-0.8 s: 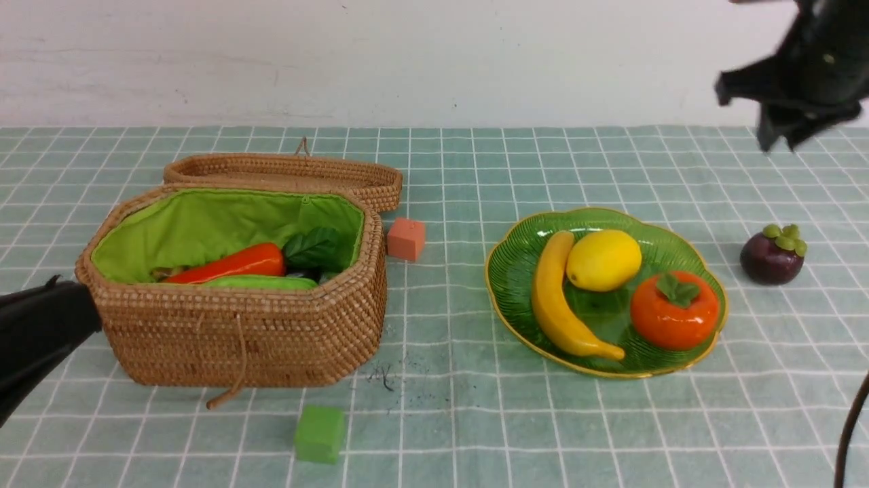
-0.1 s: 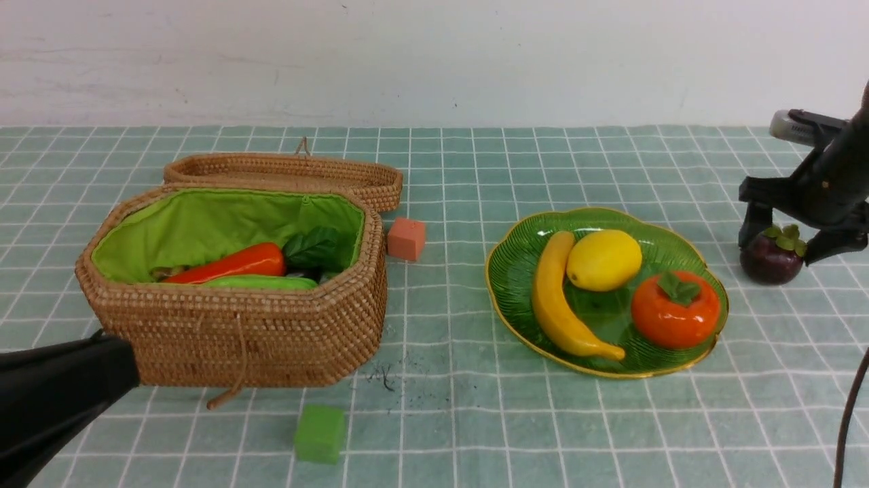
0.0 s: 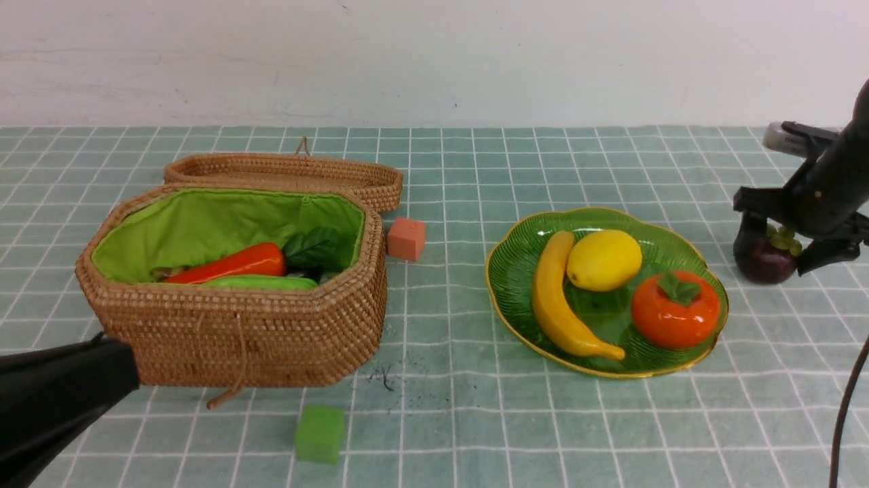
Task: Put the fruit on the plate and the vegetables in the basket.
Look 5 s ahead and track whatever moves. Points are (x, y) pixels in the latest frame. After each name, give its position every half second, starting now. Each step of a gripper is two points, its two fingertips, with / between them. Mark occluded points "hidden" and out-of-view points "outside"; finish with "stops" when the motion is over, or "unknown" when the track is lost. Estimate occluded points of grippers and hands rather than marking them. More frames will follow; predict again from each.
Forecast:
dark purple mangosteen: (767, 256) (773, 244) (633, 228) (614, 243) (613, 240) (610, 241) (597, 262) (584, 283) (592, 304) (603, 320) (603, 320)
robot's left gripper: (126, 357)/(129, 358) (126, 360)/(130, 362) (127, 361)/(129, 362) (127, 362)/(129, 363) (127, 365)/(130, 367) (127, 365)/(130, 367) (127, 365)/(131, 368) (123, 362)/(128, 365) (121, 361)/(126, 364) (78, 386)/(78, 386) (78, 470)/(78, 470)
robot's right gripper: (738, 253)/(797, 268) (741, 246)/(795, 258) (603, 237)/(659, 236) (583, 252)/(642, 249) (579, 245)/(639, 245) (580, 246)/(637, 243) (577, 260)/(634, 256) (557, 274)/(615, 270) (580, 263)/(614, 258) (707, 205)/(727, 202) outside

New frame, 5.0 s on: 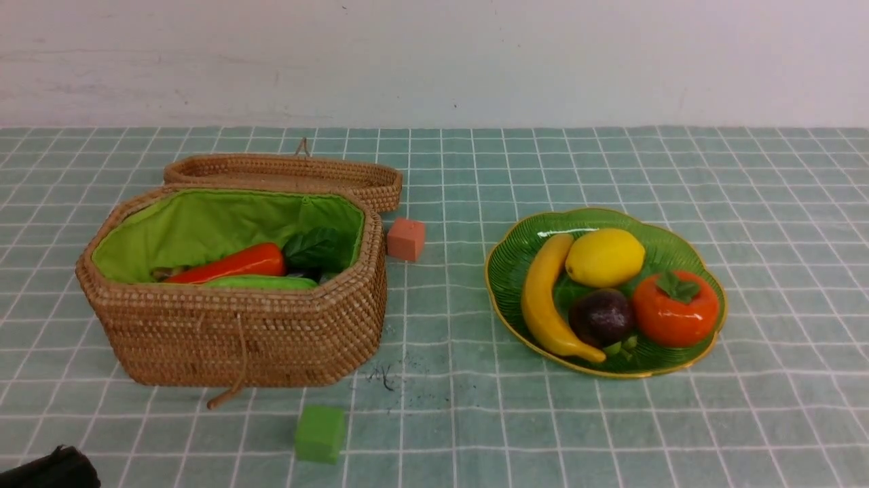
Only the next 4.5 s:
robot's left gripper: (78, 470)/(78, 470) outside outside outside outside outside outside stops

